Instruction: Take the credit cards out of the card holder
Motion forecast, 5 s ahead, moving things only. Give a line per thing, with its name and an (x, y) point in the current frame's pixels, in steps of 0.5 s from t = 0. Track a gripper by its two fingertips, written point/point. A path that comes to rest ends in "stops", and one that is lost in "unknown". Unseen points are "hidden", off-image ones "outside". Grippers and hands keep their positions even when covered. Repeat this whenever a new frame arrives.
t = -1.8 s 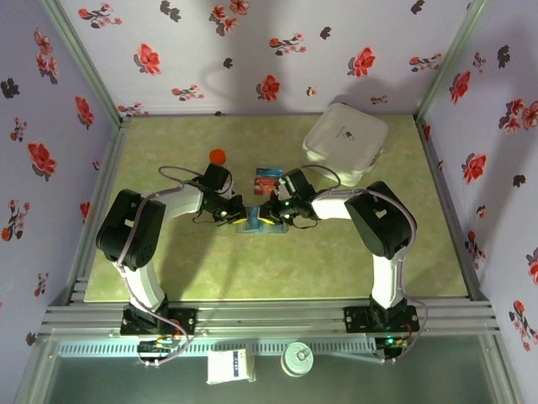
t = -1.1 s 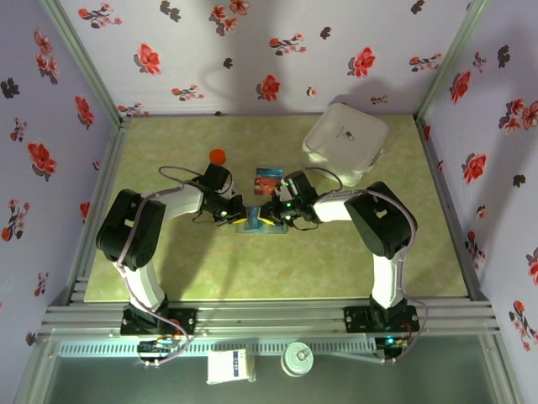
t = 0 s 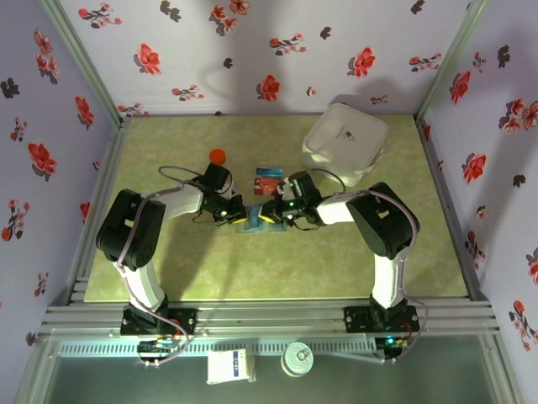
blue credit card: (254, 217) (260, 216) (268, 216) (280, 204) (287, 185) (275, 170) (270, 166) (269, 173) stops
robot's left gripper: (246, 219)/(246, 219) (246, 219)/(246, 219) (246, 219)/(246, 219) (246, 216)/(246, 216) (239, 216)/(241, 216) (233, 220)/(234, 220) (230, 219)/(232, 218) (229, 219)/(231, 218) (231, 219)/(231, 219) (239, 217)/(239, 217) (240, 220)/(240, 220)
robot's right gripper: (259, 215)/(260, 215) (267, 215)/(267, 215) (275, 214)/(275, 214) (283, 203)/(283, 203) (291, 183)/(291, 183) (278, 168)/(278, 168) (270, 164)/(270, 164) (271, 169)/(272, 166) (275, 164)/(278, 160) (273, 183)/(277, 181) (260, 202)/(263, 202)

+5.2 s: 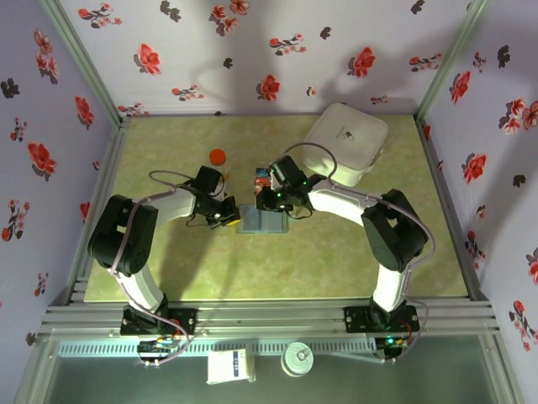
robot's left gripper: (239, 220)/(239, 220) (240, 222)/(240, 222) (240, 222)/(240, 222) (240, 222)/(240, 222) (240, 222)/(240, 222) (240, 222)/(240, 222) (239, 222)/(239, 222) (242, 211)/(243, 210) (248, 212)/(251, 210) (248, 215)/(253, 212) (250, 216)/(254, 213)
robot's right gripper: (259, 205)/(263, 205) (257, 210)/(262, 212) (256, 217)/(261, 218) (254, 218)/(258, 219) (254, 219)/(259, 220) (258, 219)/(262, 220) (261, 219)/(264, 220) stops

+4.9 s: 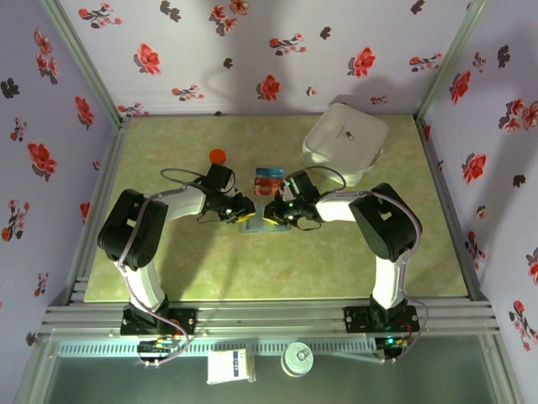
robot's left gripper: (249, 216)/(254, 213) (251, 214)/(254, 212) (263, 206)/(266, 205) (279, 209)/(283, 207) (281, 209)/(285, 207) (258, 210)/(262, 207) (245, 213)/(246, 212) (246, 214)/(246, 214) stops
robot's right gripper: (264, 216)/(266, 218) (263, 214)/(266, 215) (276, 199)/(279, 201) (291, 202)/(294, 203) (293, 203)/(297, 205) (276, 206)/(280, 207) (261, 208)/(265, 209) (261, 211)/(265, 212) (258, 212)/(263, 214) stops

